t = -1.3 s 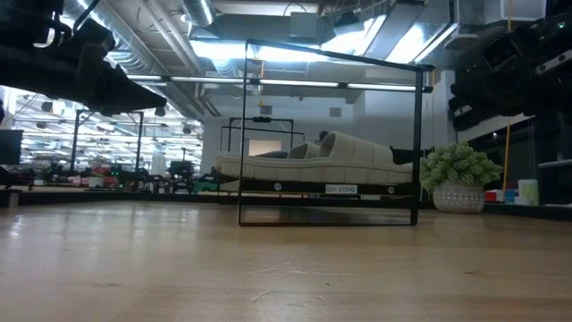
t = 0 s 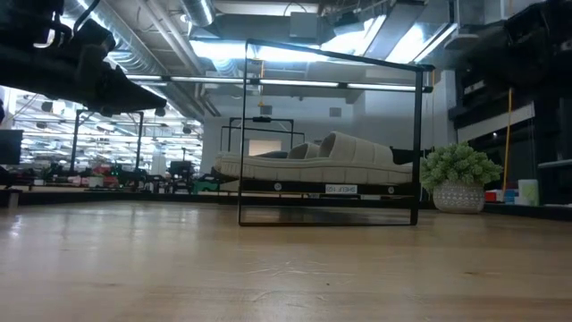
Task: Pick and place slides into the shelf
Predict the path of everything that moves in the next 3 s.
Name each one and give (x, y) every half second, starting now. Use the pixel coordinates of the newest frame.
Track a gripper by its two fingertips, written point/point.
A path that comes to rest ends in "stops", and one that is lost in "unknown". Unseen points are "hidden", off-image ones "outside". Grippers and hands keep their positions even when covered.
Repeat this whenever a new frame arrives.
robot's right gripper: (475, 62)/(472, 64) (501, 48)/(497, 50) stops

